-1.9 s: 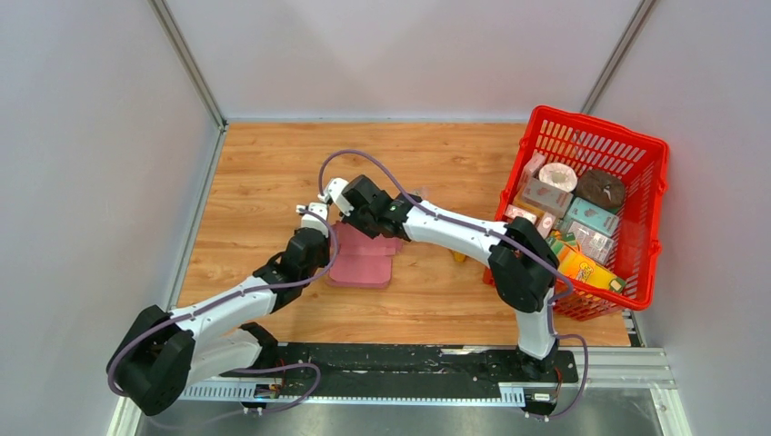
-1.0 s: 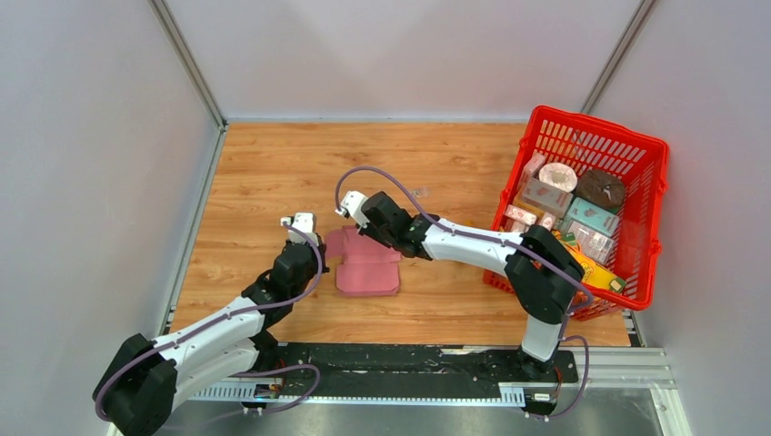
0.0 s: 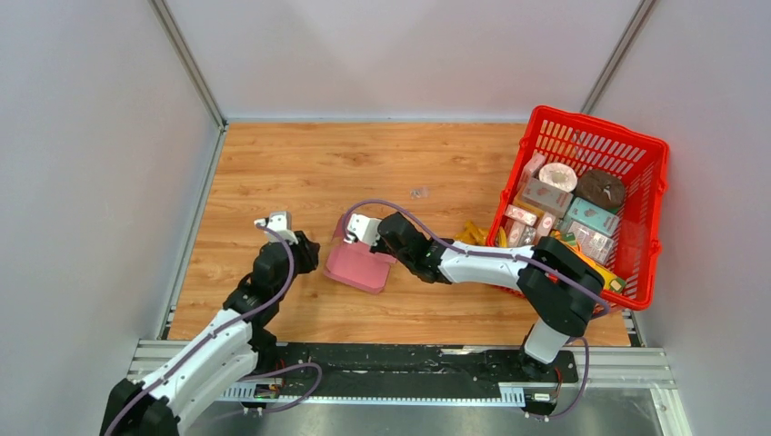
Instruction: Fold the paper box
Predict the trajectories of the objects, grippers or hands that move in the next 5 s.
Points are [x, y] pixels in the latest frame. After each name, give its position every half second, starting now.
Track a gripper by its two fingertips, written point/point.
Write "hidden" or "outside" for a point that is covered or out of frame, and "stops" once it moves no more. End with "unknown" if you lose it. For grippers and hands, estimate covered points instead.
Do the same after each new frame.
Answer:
robot's left gripper: [308, 245]/[317, 244] [325, 233]/[331, 233] [334, 231]/[340, 232] [343, 228]/[346, 229] [340, 231]/[344, 232] [338, 235]/[339, 235] [329, 241]/[337, 242] [337, 235]/[343, 235] [335, 234]/[335, 234] [328, 236]/[328, 236] [329, 239]/[329, 239]
robot's right gripper: [389, 228]/[389, 228] [391, 220]/[391, 220] [389, 219]/[389, 219] [386, 224]/[386, 223] [382, 230]/[382, 226] [378, 231]/[378, 231] [382, 231]/[382, 230] [383, 233]/[383, 231] [385, 232]/[387, 218] [391, 244]/[421, 221] [370, 211]/[394, 233]

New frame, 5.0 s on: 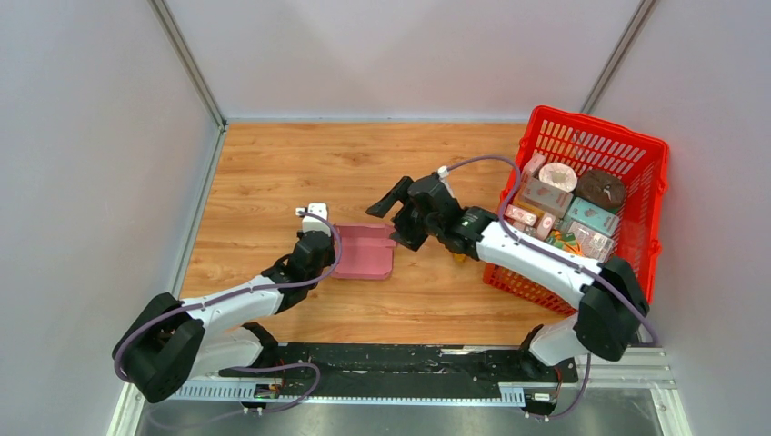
robot's left gripper: [329, 239]/[329, 239] [329, 240]/[329, 240] [329, 239]/[329, 239] [329, 240]/[329, 240] [329, 240]/[329, 240] [329, 240]/[329, 240] [329, 240]/[329, 240] [330, 240]/[337, 241] [308, 249]/[316, 248] [327, 242]/[335, 243] [340, 241]/[344, 242]
robot's right gripper: [368, 211]/[390, 234] [364, 211]/[369, 229] [367, 213]/[370, 223] [366, 213]/[370, 226] [367, 219]/[372, 232] [369, 220]/[375, 235] [370, 224]/[372, 229] [372, 222]/[372, 222] stops

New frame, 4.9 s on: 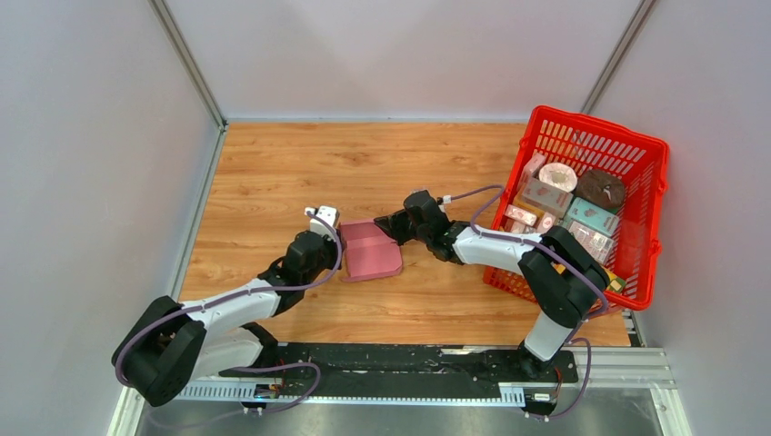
robot's left gripper: [340, 242]/[344, 243] [345, 236]/[350, 237] [325, 241]/[334, 242] [329, 241]/[339, 242] [336, 237]/[344, 239] [333, 237]/[342, 239] [340, 234]/[348, 236] [343, 230]/[343, 230] stops

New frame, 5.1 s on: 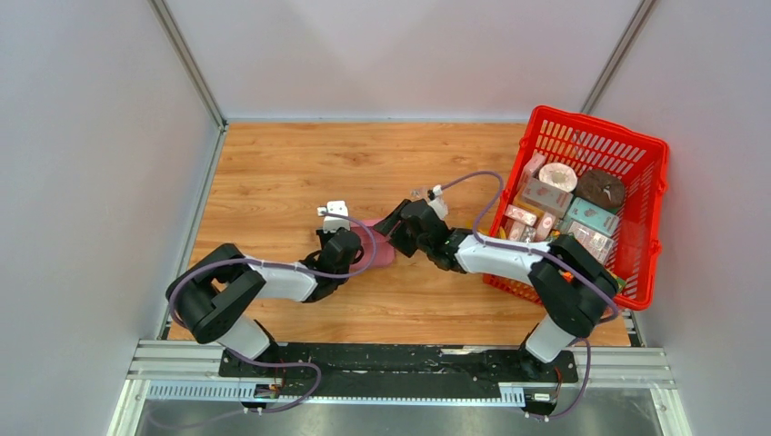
robot's right gripper: [375, 226]/[389, 239] [368, 214]/[385, 212] [377, 231]/[390, 230] [375, 228]/[388, 227] [370, 230]/[382, 230] [372, 211]/[385, 209] [371, 236]/[383, 236] [374, 225]/[390, 229] [368, 224]/[374, 227] [372, 227]/[387, 230] [390, 233]/[390, 233]

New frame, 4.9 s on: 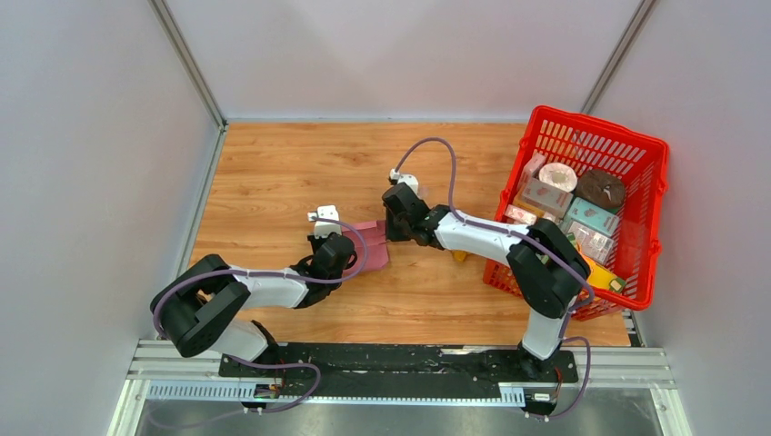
robot's right gripper: [388, 232]/[388, 232] [391, 239]/[391, 239] [379, 239]/[379, 239] [377, 241]/[377, 241] [381, 259]/[384, 258] [394, 244]/[404, 242] [384, 235]/[391, 232] [379, 238]/[380, 238] [374, 238]/[375, 238] [378, 246]/[390, 243] [385, 235]/[393, 229]

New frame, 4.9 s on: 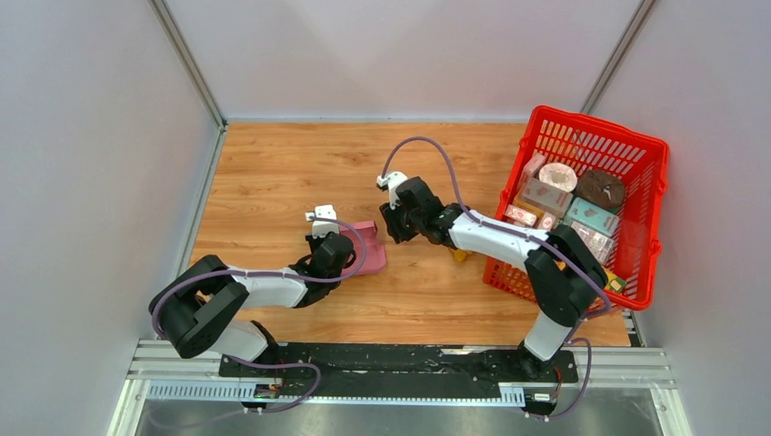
pink paper box: [359, 249] [359, 248] [360, 247] [358, 246] [359, 246] [360, 251] [361, 252] [359, 248] [358, 245] [343, 236] [331, 252]
robot's left gripper: [328, 235]/[328, 235] [328, 236]/[328, 236] [328, 236]/[328, 236] [329, 235]/[329, 235] [330, 235]/[330, 235] [319, 246]/[334, 245] [340, 261]/[352, 263] [367, 269]/[379, 281] [372, 268]/[375, 273] [360, 247]/[360, 247] [318, 223]/[318, 223]
robot's right gripper: [389, 232]/[397, 226] [368, 235]/[375, 228] [371, 227]/[374, 225] [372, 222]/[373, 221] [370, 242]/[395, 233] [383, 257]/[409, 250] [386, 262]/[406, 260] [409, 250]/[433, 248] [427, 249]/[454, 245] [429, 250]/[456, 245] [405, 225]/[437, 218]

